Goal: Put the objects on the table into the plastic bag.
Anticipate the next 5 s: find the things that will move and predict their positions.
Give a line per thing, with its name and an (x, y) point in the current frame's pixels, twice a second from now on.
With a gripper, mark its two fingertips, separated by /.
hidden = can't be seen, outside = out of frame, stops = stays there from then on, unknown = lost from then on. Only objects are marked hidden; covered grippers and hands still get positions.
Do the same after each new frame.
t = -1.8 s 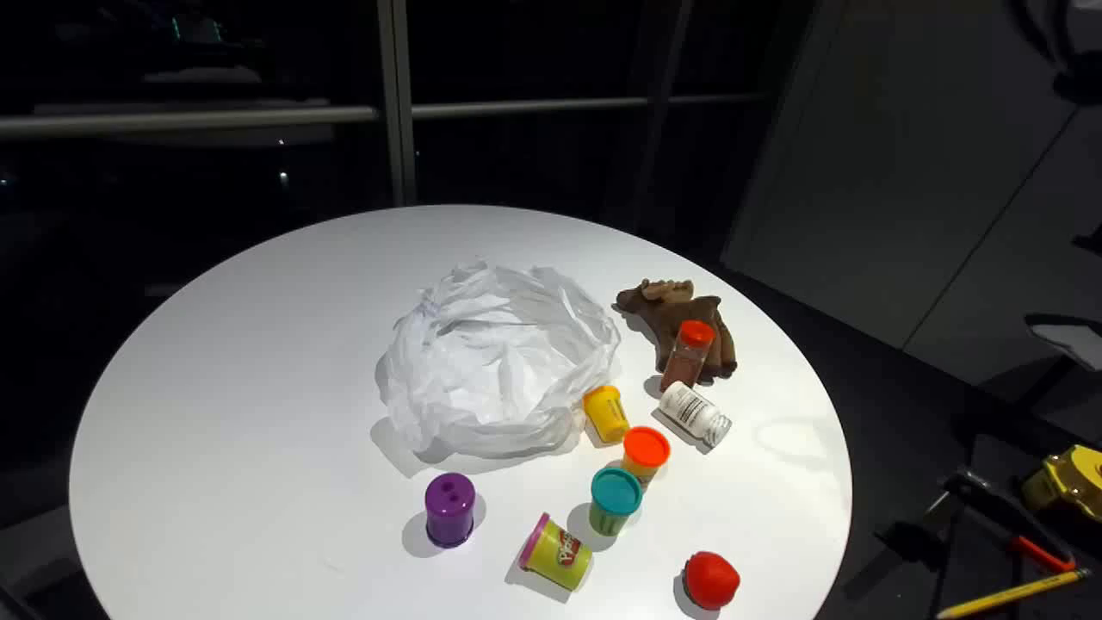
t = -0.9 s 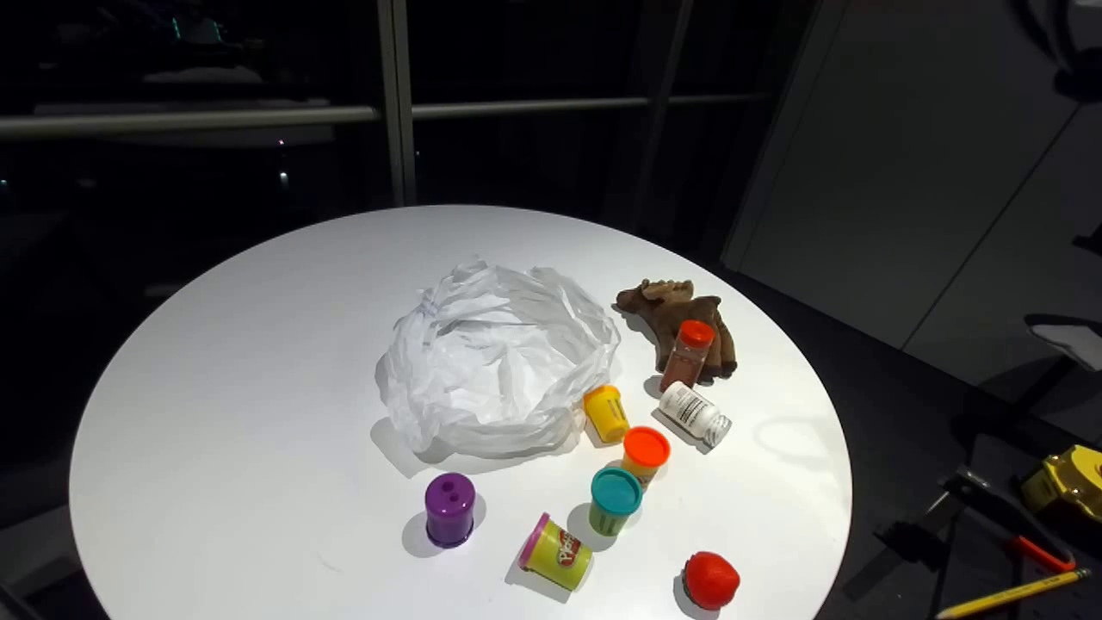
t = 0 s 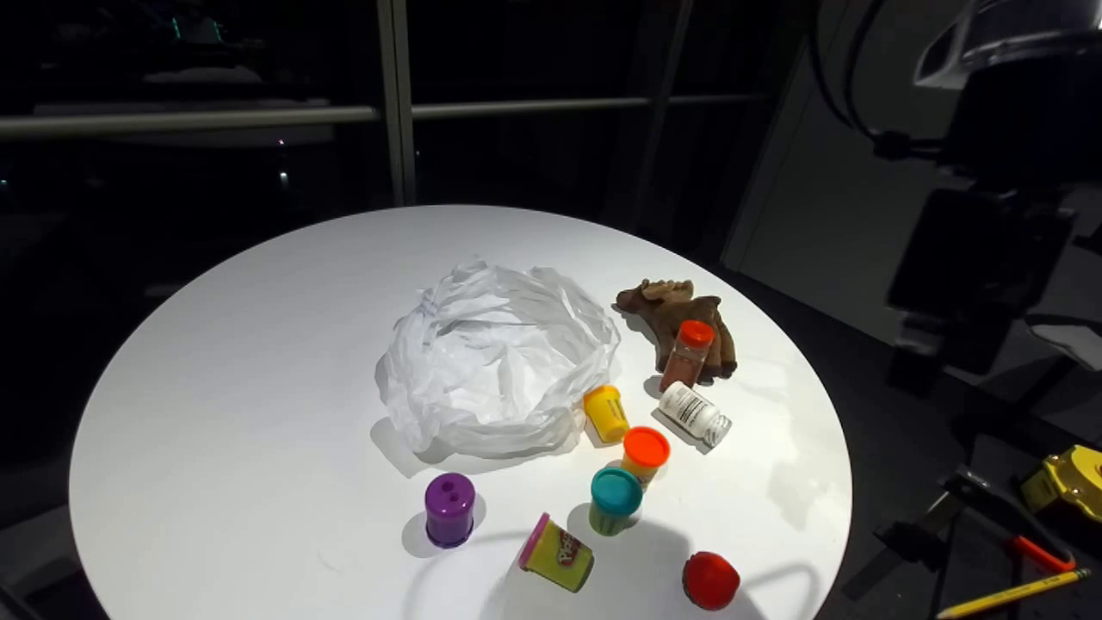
spice jar with red lid: (685, 356) (685, 356) (685, 356) (685, 356) (676, 330) (659, 281) (641, 232) (555, 247) (504, 294) (494, 316) (487, 315)
gripper: (961, 366)/(907, 389) (796, 368)/(726, 375) (762, 345)/(692, 347) (736, 340)/(671, 335) (717, 339)/(671, 335) (707, 333)/(674, 329) (677, 214)/(642, 208) (578, 211)/(538, 205) (524, 272)/(486, 271) (513, 294)/(478, 298) (505, 293)/(472, 297)

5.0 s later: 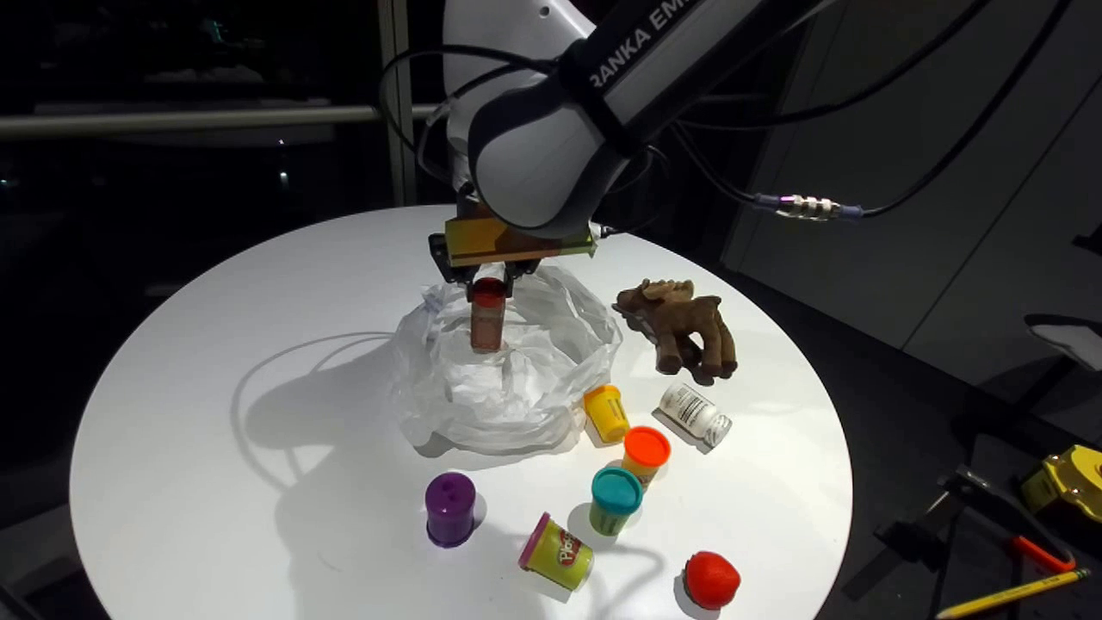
purple plastic container: (449, 510) (449, 510) (449, 510) (449, 510) (449, 510) (449, 510) (449, 510) (446, 507) (422, 389) (444, 362) (465, 353)
gripper: (505, 293)/(472, 297) (511, 294)/(474, 298) (510, 256)/(444, 259) (468, 311)/(374, 320) (500, 485)/(391, 520) (510, 502)/(412, 529) (501, 498)/(422, 516) (470, 493)/(421, 506) (446, 391)/(393, 399) (480, 312)/(434, 314) (484, 347)/(444, 350)

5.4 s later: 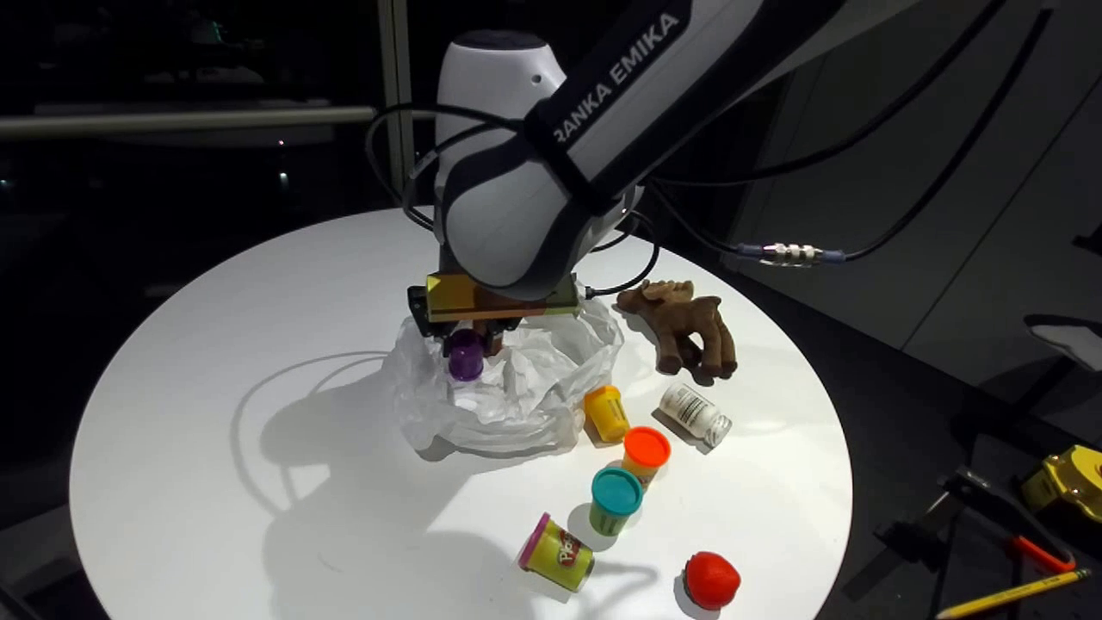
Play-Doh tub with pink lid: (556, 553) (556, 553) (556, 553) (556, 553) (556, 553) (556, 553) (556, 555) (544, 524) (513, 421) (484, 329) (479, 366)
gripper: (484, 349)/(448, 352) (488, 320)/(426, 322) (487, 341)/(403, 356) (599, 513)/(535, 591) (591, 527)/outside (585, 511)/(546, 606) (565, 517)/(530, 594) (556, 530)/(534, 571) (521, 431)/(490, 460) (496, 308)/(463, 323) (492, 361)/(461, 377)

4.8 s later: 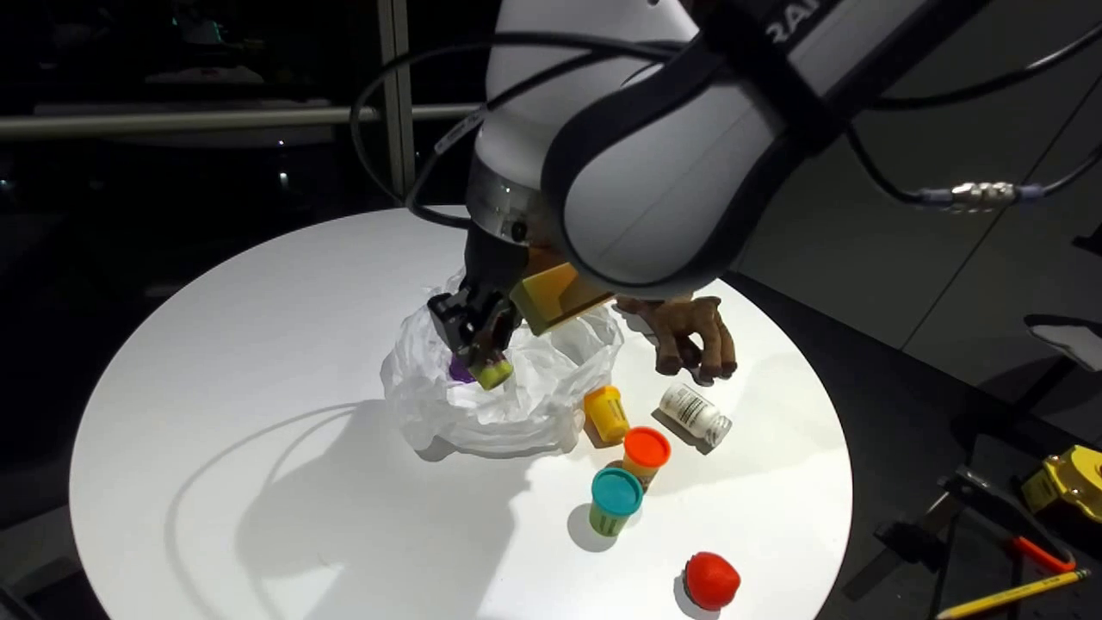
Play-Doh tub with pink lid: (484, 360) (472, 375) (458, 379) stops
Play-Doh tub with teal lid: (615, 501) (615, 501) (615, 501) (615, 501) (615, 501) (615, 501) (615, 501) (614, 501) (613, 501) (604, 498) (584, 467)
gripper: (496, 344)/(465, 360) (486, 365)/(457, 381) (471, 370)/(444, 386) (486, 329)/(429, 357) (559, 338)/(489, 369) (651, 454)/(559, 491) (673, 490)/(580, 515) (662, 493)/(574, 505) (655, 496)/(571, 506) (630, 500)/(581, 505) (611, 467)/(564, 469)

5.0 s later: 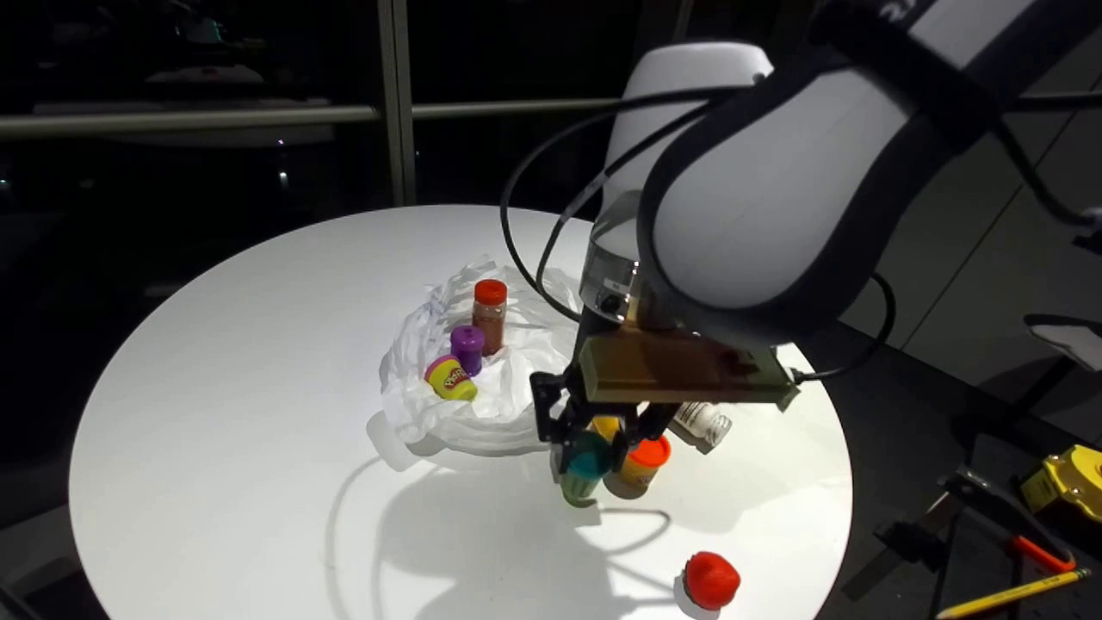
Play-Doh tub with teal lid: (584, 467) (521, 321) (504, 350) (502, 367) (491, 370) stops
Play-Doh tub with orange lid: (644, 456) (644, 456) (644, 456) (644, 456) (644, 456) (644, 456) (644, 456) (644, 456) (644, 456) (641, 455) (621, 426)
gripper: (611, 467)/(564, 469) (547, 318)/(499, 312) (528, 354)/(486, 353) (523, 371)/(485, 371) (522, 347)/(460, 346) (572, 320)/(498, 318) (677, 412)/(605, 436) (706, 431)/(641, 468) (699, 446)/(635, 479) (664, 456)/(629, 472) (651, 431)/(614, 445)

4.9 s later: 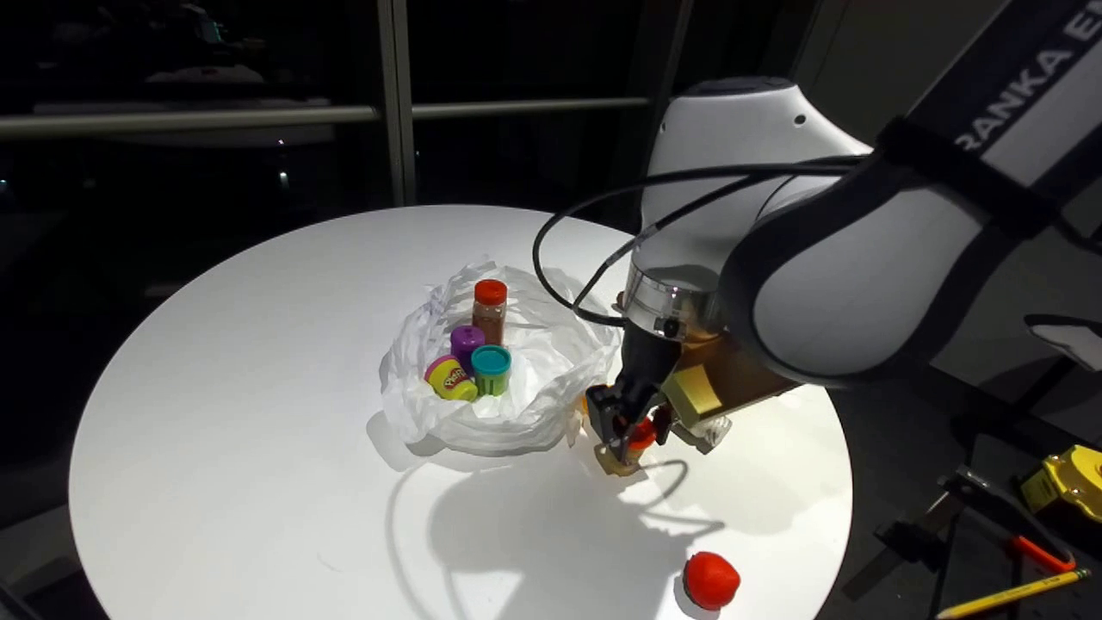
Play-Doh tub with orange lid: (628, 443) (575, 317) (558, 312) (543, 315) (530, 319) (528, 323) stops
gripper: (654, 441)/(618, 456) (603, 315)/(562, 322) (572, 337)/(536, 346) (558, 327)/(527, 335) (549, 322)/(518, 330) (557, 299)/(503, 312) (576, 256)/(513, 261) (660, 357)/(583, 369) (750, 474)/(668, 505) (780, 542)/(703, 586) (777, 580)/outside

